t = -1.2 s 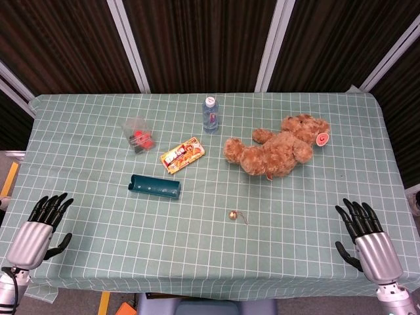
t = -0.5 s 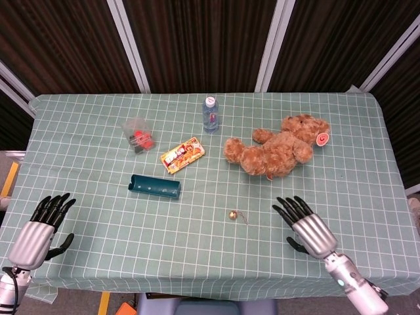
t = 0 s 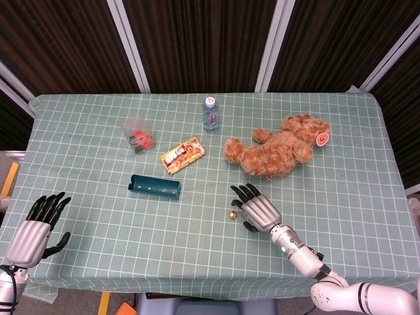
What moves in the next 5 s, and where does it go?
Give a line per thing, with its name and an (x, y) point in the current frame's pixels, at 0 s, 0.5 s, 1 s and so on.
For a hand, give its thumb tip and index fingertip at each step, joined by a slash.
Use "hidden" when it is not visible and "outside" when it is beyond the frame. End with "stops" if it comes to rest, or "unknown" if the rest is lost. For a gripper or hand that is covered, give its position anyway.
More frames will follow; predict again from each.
right robot hand: (245, 223)/(232, 204) (238, 219)/(232, 208) (235, 216)/(233, 211) (234, 216)/(233, 212) (232, 217)/(230, 212) (234, 215)/(232, 211) (239, 211)/(237, 208) (239, 213)/(237, 209) (238, 218)/(236, 214) (239, 219)/(232, 207) (270, 220)/(253, 194)

